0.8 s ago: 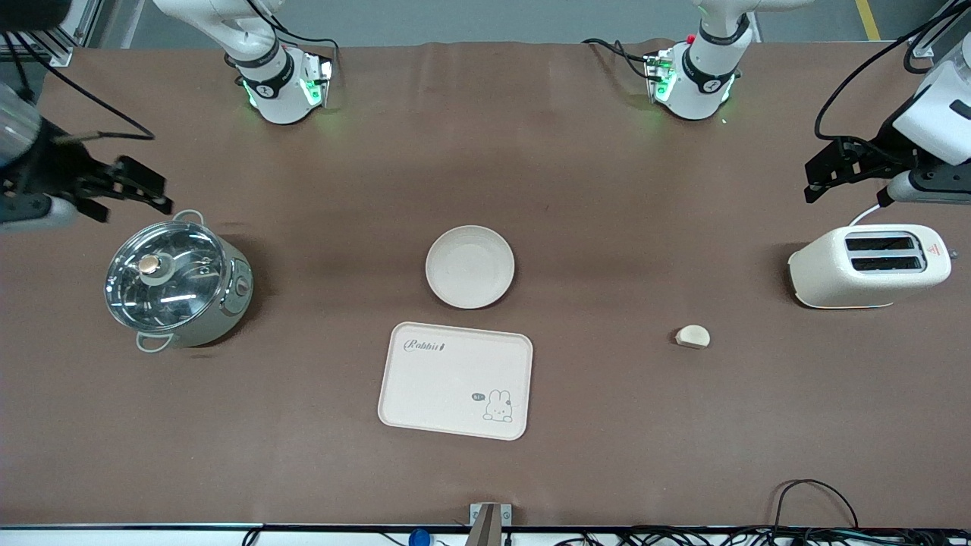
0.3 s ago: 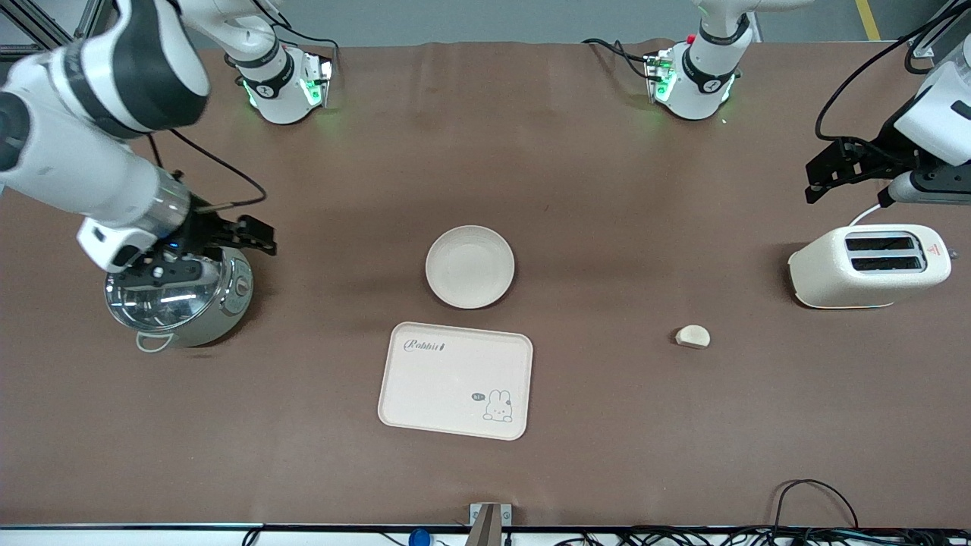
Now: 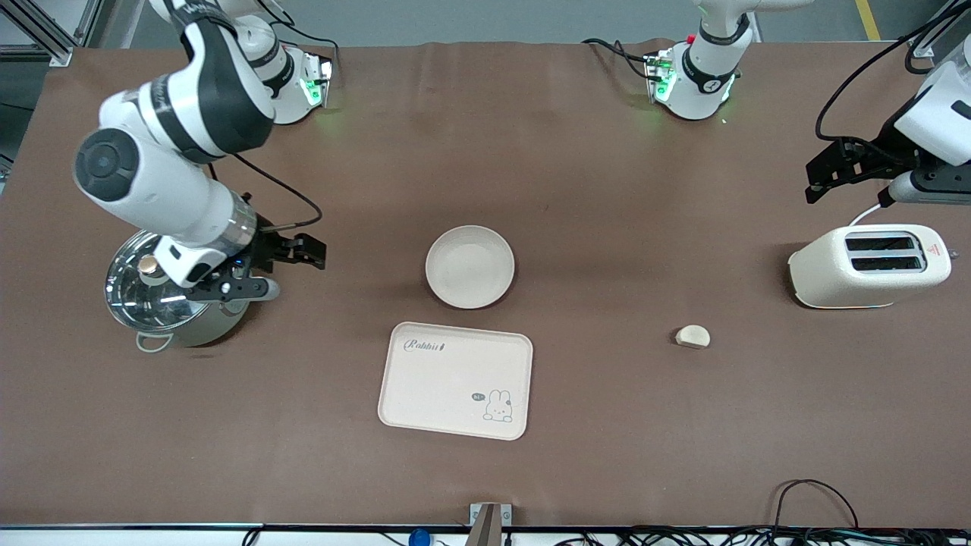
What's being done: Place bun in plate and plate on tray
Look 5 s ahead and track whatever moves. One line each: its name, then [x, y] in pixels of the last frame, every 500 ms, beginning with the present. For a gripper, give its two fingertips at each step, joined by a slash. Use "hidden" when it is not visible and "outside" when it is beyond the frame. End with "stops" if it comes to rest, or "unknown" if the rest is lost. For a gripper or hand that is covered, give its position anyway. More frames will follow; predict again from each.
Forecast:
small pale bun: [692, 337] [692, 337] [692, 337] [692, 337] [692, 337] [692, 337] [689, 337] [611, 308] hidden hidden hidden
robot's left gripper: [811, 198]/[878, 202] [811, 198]/[878, 202] [785, 242]/[843, 245] [704, 326]/[749, 330] [683, 332]/[723, 336] [689, 336]/[703, 338] [691, 336]/[694, 337] [629, 315]/[632, 316] [498, 258]/[501, 258] [474, 269]/[490, 263] [488, 284]/[527, 276]
robot's right gripper: [273, 268]/[321, 264] [348, 277]/[391, 274] [402, 265]/[441, 259] [412, 266]/[449, 260] [412, 265]/[449, 262] [412, 265]/[449, 262] [411, 264]/[448, 261] [411, 264]/[448, 262] [411, 266]/[448, 264] [410, 266]/[448, 264] [421, 269]/[442, 268]

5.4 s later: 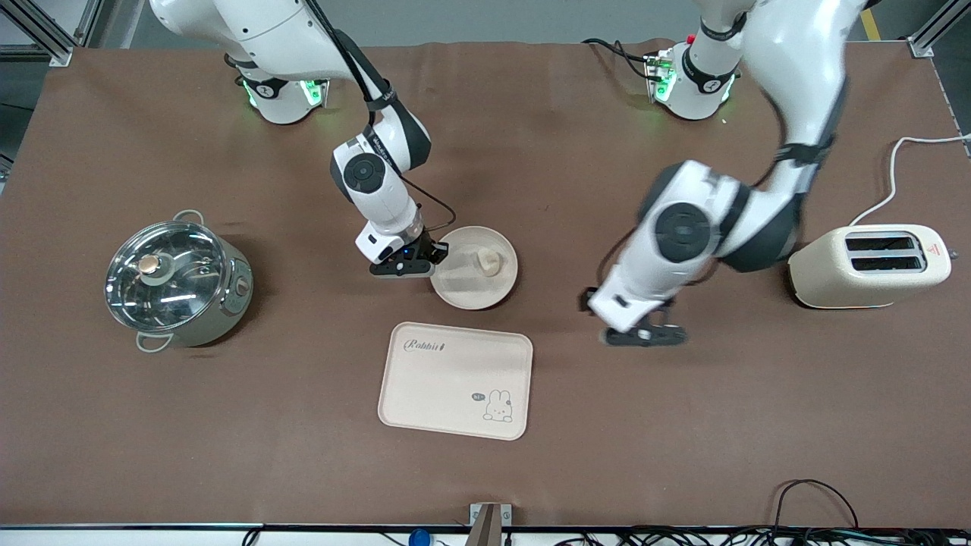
round cream plate: [473, 267] [473, 272] [473, 292] [468, 335] [459, 368] stops
small pale bun: [489, 262] [489, 266] [490, 287] [487, 331] [478, 365] stops
robot's left gripper: [593, 311]/[641, 310] [713, 294]/[770, 303] [805, 220]/[873, 228] [808, 208]/[875, 215] [817, 212]/[886, 219] [819, 214]/[888, 221] [817, 214]/[884, 217] [810, 209]/[874, 212] stops
robot's right gripper: [430, 269]/[432, 269] [430, 271]/[432, 271] [428, 279]/[430, 279] [420, 329]/[421, 329] [407, 365]/[409, 365] [413, 359]/[414, 359] [402, 358]/[420, 362] [377, 363]/[413, 374] [234, 346]/[281, 348] [85, 250]/[142, 248] [30, 157]/[92, 158]

